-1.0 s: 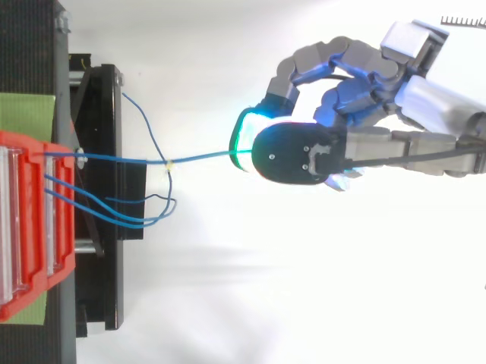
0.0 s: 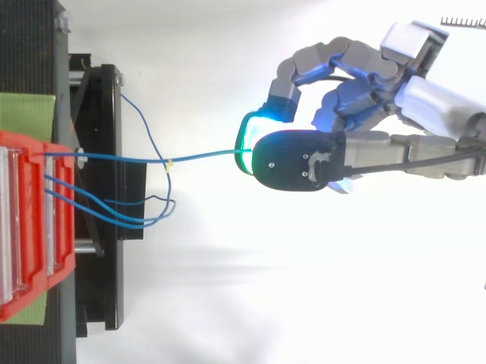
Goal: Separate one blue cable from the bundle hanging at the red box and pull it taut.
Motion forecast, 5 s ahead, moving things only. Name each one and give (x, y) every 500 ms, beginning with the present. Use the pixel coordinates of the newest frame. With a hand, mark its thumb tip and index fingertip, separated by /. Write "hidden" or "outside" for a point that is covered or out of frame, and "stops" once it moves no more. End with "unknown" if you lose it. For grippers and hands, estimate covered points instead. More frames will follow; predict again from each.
blue cable with yellow tag: (155, 161) (154, 160) (150, 164) (143, 169) (138, 169) stops
robot hand: (256, 159)/(252, 167) (254, 159)/(250, 168) (247, 165)/(242, 174) (237, 172)/(228, 181) (229, 174)/(217, 184) stops

